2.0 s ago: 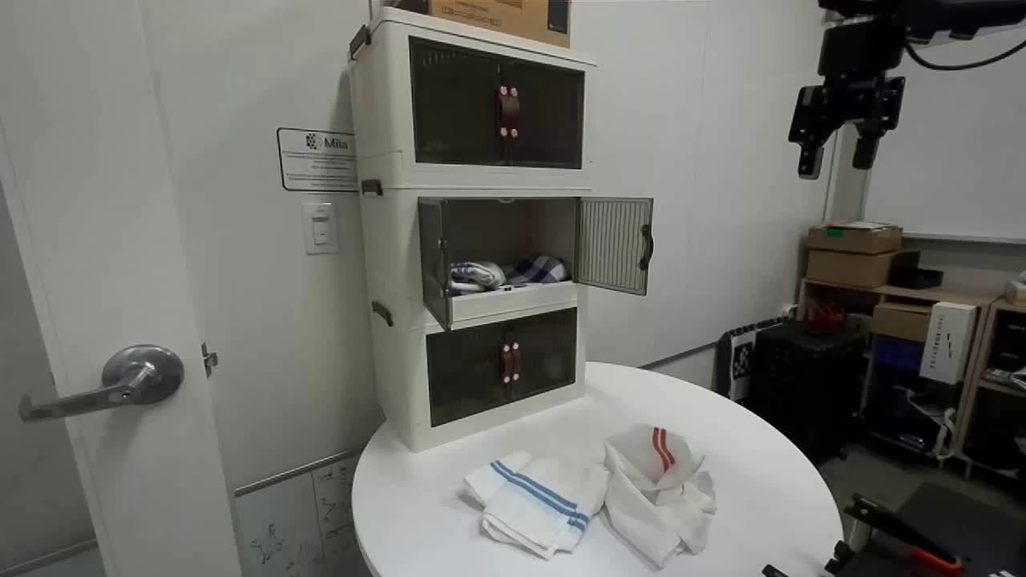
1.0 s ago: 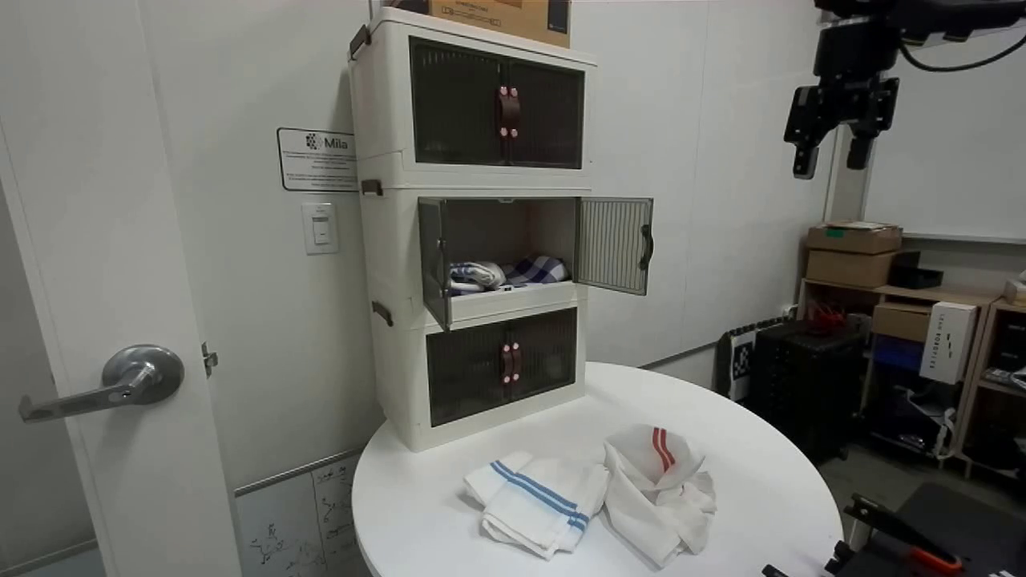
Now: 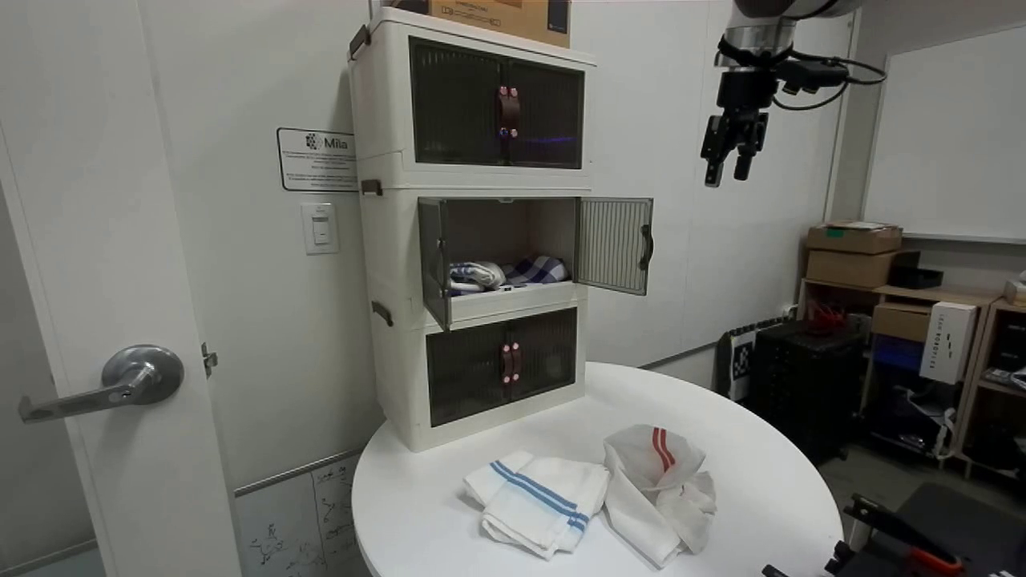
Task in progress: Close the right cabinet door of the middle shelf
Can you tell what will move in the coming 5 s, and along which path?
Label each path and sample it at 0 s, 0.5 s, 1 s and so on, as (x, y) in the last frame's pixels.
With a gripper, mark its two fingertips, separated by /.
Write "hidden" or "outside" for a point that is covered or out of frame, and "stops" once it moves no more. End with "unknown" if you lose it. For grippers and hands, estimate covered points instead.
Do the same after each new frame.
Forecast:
translucent gray cabinet door: (616, 245) (616, 245) (616, 245) (616, 245) (616, 245) (609, 245) (598, 246) (583, 247) stops
gripper: (739, 179)/(713, 187) (697, 175)/(678, 180) (683, 178)/(666, 183) (671, 189)/(654, 195) (659, 201)/(642, 208) (645, 206)/(630, 212) (615, 198)/(604, 204) (592, 200)/(582, 204) (622, 200)/(619, 200) (654, 173)/(662, 181) (638, 194)/(643, 209)

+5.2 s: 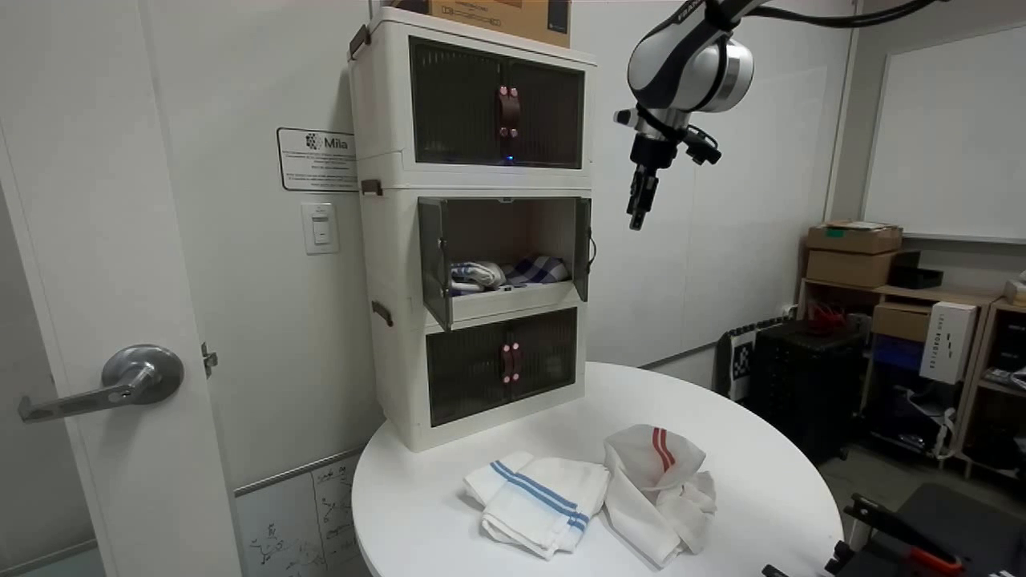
translucent gray cabinet door: (583, 247) (576, 246) (569, 246) (562, 245) (556, 245) (549, 244) stops
gripper: (631, 213)/(635, 228) (597, 234)/(598, 249) (573, 231)/(565, 246) (562, 223)/(540, 234) (555, 231)/(528, 241) (542, 223)/(514, 231) (536, 228)/(508, 237) (534, 234)/(506, 243) (556, 230)/(528, 237) (622, 213)/(590, 216) (698, 212)/(659, 214)

